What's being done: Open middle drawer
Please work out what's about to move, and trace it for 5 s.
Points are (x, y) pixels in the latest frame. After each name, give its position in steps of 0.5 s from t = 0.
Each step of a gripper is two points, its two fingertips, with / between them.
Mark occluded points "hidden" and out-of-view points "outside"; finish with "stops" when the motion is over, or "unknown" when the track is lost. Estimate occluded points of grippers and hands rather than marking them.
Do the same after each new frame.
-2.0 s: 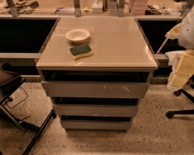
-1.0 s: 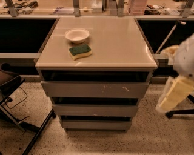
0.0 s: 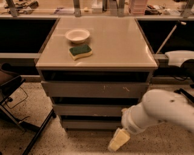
gripper: (122, 110)/(111, 150) (116, 117)/(104, 151) (113, 113)/(101, 147) (112, 110)/(100, 142) (112, 106)/(99, 137) (110, 102)/(98, 132) (108, 96)/(97, 126) (107, 96)/(97, 127) (107, 96)/(98, 127) (109, 97)/(100, 127) (113, 102)/(104, 130)

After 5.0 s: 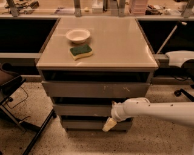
gray drawer: (95, 107) (95, 107) (95, 107) (95, 107) (95, 107) (95, 107) (95, 107) (95, 108) (95, 109) (95, 110) (95, 111)
gripper: (113, 102)/(104, 130) (113, 102)/(103, 129) (112, 101)/(100, 125) (112, 100)/(100, 125) (111, 100)/(99, 123) (111, 102)/(100, 121) (109, 107)/(102, 115) (108, 108)/(103, 115) (108, 109)/(103, 115) (108, 110)/(104, 116) (109, 112)/(104, 118)

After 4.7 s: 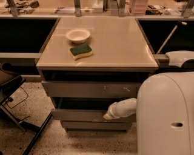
gray drawer: (95, 110) (95, 111) (95, 112) (95, 113) stops
gripper: (109, 110)/(104, 117) (109, 112)/(103, 119) (109, 114)/(104, 121) (109, 115)/(104, 123) (109, 115)/(105, 124) (109, 116)/(105, 125) (110, 116)/(106, 124) (111, 116)/(108, 122) (112, 117)/(109, 123) (114, 118)/(111, 123) (118, 120)/(116, 123)

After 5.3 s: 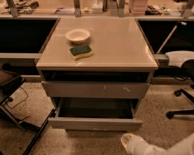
gripper: (123, 136)/(122, 138) (125, 140)/(123, 143) (125, 142)/(123, 144) (132, 135)/(119, 152) (137, 129)/(120, 154) (130, 118)/(116, 147) (124, 107)/(111, 138) (123, 107)/(111, 136) (123, 109)/(112, 136) (123, 112)/(113, 137) (122, 114)/(114, 137)

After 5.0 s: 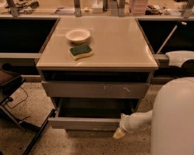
gray drawer: (95, 115) (95, 115) (95, 117) (95, 118) (95, 119) (95, 121) (95, 122) (95, 122) (95, 124) (94, 125) (94, 126)
gripper: (122, 114)/(114, 137) (120, 117)/(115, 130) (119, 121)/(116, 131) (119, 124)/(116, 134) (120, 125)/(116, 136) (120, 127)/(116, 139) (121, 129)/(116, 141) (121, 130)/(116, 143) (121, 133)/(117, 145) (122, 136)/(117, 148) (122, 138)/(118, 151)

